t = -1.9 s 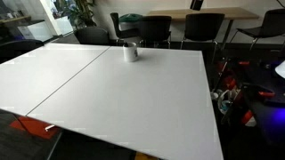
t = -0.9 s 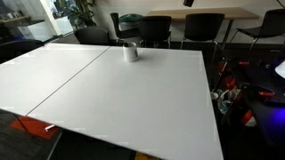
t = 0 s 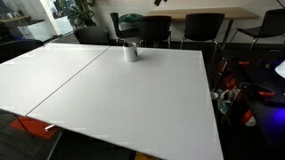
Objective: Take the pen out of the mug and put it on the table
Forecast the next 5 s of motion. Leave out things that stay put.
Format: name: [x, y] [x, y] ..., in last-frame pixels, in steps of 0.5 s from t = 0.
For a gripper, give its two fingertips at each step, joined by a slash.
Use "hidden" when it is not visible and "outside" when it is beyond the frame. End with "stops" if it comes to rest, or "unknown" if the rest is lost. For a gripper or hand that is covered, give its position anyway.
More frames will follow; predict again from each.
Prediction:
gripper: [164, 0]/[156, 4] outside/[146, 1] [146, 4]/[138, 9] [142, 12]/[134, 17] [142, 22]/[133, 27] [141, 23]/[132, 28] [141, 23]/[132, 27] [139, 23]/[130, 28] [138, 27]/[129, 32] [137, 34]/[129, 39] [134, 37]/[126, 41]

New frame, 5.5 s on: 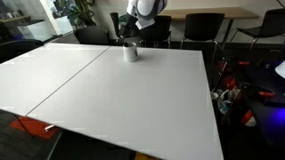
black and grey marker pen: [129, 49] [129, 49] [129, 49] [129, 49] [129, 49] [129, 49] [128, 47] [125, 42] [122, 38] [116, 38] [119, 43]
gripper: [131, 36]/[123, 40] [129, 38]/[121, 42] [127, 40]/[121, 44] [126, 42]/[122, 44] [125, 42]/[123, 43] [124, 42]/[122, 43] [123, 39]/[122, 40] [122, 32]/[120, 33] [115, 26]/[114, 26] [108, 25]/[106, 26] [110, 32]/[108, 32]

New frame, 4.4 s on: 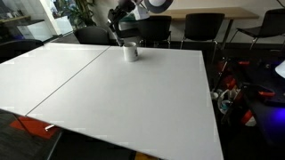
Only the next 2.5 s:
black and grey marker pen: [116, 37] [117, 42] [126, 47] [130, 53] [134, 70] [134, 70]
gripper: [110, 25]/[108, 25] [108, 30]/[106, 31] [115, 39]/[114, 40] [121, 49]/[120, 51] [124, 47]/[122, 53] [123, 36]/[121, 46]

